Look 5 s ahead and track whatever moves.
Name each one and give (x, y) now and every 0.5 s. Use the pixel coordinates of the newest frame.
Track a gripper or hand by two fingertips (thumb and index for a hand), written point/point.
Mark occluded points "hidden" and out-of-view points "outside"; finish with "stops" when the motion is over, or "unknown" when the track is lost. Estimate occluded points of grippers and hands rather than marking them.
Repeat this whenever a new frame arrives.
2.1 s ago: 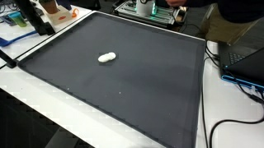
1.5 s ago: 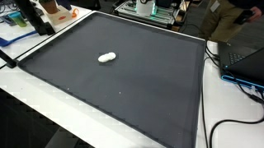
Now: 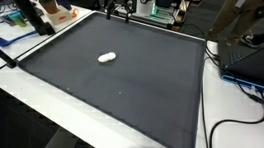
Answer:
gripper: (110, 20)/(127, 23) (117, 32)/(133, 36) (111, 34)/(127, 39) (106, 38)/(121, 43) (105, 40)/(120, 46) (104, 41)/(118, 47) (102, 42)/(116, 48) (101, 42)/(115, 48) (98, 41)/(111, 47) stops

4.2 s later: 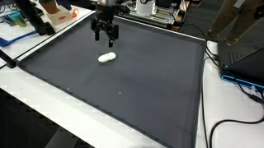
teal scoop with black grip block: (258, 10) (258, 11) (259, 12) (259, 12) (259, 13) (259, 13) (259, 14) (259, 14) (259, 14) (258, 16) (255, 17)
gripper: (98, 41)/(111, 47) (97, 41)/(110, 47) (97, 40)/(111, 48) (92, 38)/(106, 47) (89, 39)/(101, 49) (87, 35)/(99, 45) (90, 40)/(101, 50) (92, 41)/(102, 51) (93, 45)/(102, 55) (80, 40)/(91, 49) (69, 32)/(80, 42)

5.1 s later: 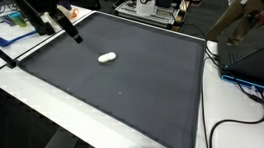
teal scoop with black grip block: (255, 17) (257, 15) (258, 18) (257, 23) (259, 26) (261, 26) (252, 24) (233, 21) (200, 18) (167, 15) (152, 13)
human hand: outside outside outside outside outside outside outside (237, 24)/(237, 29) (201, 22)/(201, 27) (165, 19)/(166, 24) (148, 16)/(149, 22)
gripper: (70, 31)/(80, 41) (79, 24)/(87, 35) (79, 25)/(87, 36) (88, 25)/(97, 35) (110, 18)/(123, 25) (119, 11)/(133, 16) (120, 14)/(135, 19) (126, 1)/(142, 2) (128, 2)/(145, 2) (137, 2)/outside (141, 3)/outside

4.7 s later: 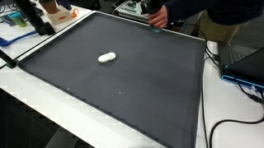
teal scoop with black grip block: (152, 14) (152, 12) (152, 12) (153, 12) (153, 12) (147, 13) (137, 12) (129, 11) (124, 11) (114, 15) (107, 21)
human hand: (148, 17)/(149, 23) (148, 16)/(148, 21) (166, 11)/(167, 16) (195, 5)/(195, 10) (231, 15)/(233, 18) outside outside (250, 13)/(253, 16) outside outside outside
gripper: (139, 2)/outside (143, 4)/(156, 1) (145, 4)/(154, 3) (146, 4)/(154, 3) (146, 4)/(154, 3) (144, 5)/(153, 3) (125, 0)/(133, 1) outside outside outside (99, 10)/(107, 13)

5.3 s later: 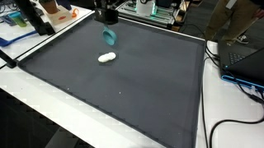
teal scoop with black grip block: (107, 25) (106, 30) (105, 35) (104, 40) (103, 43) (102, 45) (101, 47) (100, 48) (101, 49) (102, 50) (103, 51)
gripper: (100, 13)/(108, 16) (101, 17)/(109, 20) (99, 24)/(107, 27) (97, 30)/(105, 34) (96, 33)/(104, 37) (93, 36)/(101, 40) (92, 38)/(100, 42) (88, 37)/(97, 42) (88, 31)/(98, 36) (92, 44)/(101, 49) (93, 42)/(102, 47)

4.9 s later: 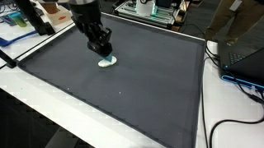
teal scoop with black grip block: (102, 51) (103, 49) (109, 40) (117, 30) (124, 19) (133, 10) (141, 3) hidden (191, 2) hidden hidden
human hand: outside outside outside outside (248, 20)/(250, 23) (224, 14)/(224, 17) (189, 7)/(189, 12) (140, 7)/(141, 13) (191, 6)/(190, 11) outside outside
gripper: (93, 43)/(102, 47) (95, 39)/(103, 44) (103, 27)/(110, 31) (108, 14)/(117, 15) (112, 14)/(121, 15) outside outside outside outside outside (114, 5)/(130, 8)

